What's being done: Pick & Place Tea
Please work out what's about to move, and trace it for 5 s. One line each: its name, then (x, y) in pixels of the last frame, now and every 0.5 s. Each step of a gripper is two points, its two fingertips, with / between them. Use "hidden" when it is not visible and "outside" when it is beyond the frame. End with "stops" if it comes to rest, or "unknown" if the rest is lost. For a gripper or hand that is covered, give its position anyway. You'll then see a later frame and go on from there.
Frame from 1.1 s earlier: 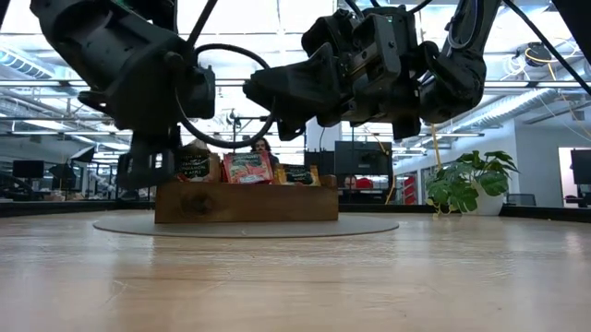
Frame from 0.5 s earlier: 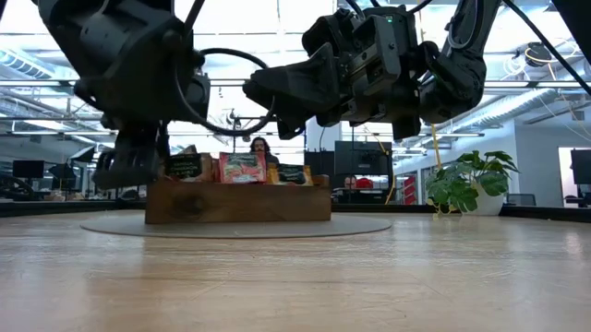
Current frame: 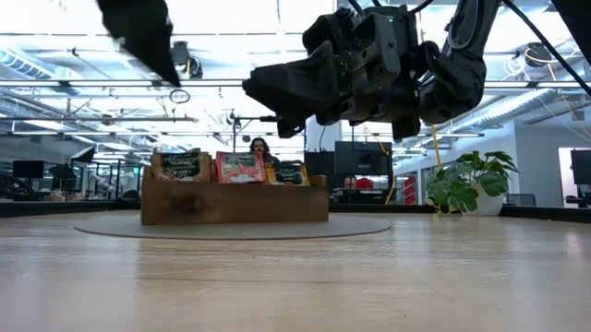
robot's left gripper: (173, 87)/(177, 99) (140, 32)/(144, 21) (138, 80)/(120, 60) (126, 78)/(102, 56) (122, 90)/(97, 67) (124, 100)/(103, 79) stops
robot's right gripper: (249, 72)/(243, 80) (319, 19)/(313, 28) (392, 69)/(390, 74) (420, 78)/(418, 82) (442, 86)/(439, 89) (459, 98)/(454, 102) stops

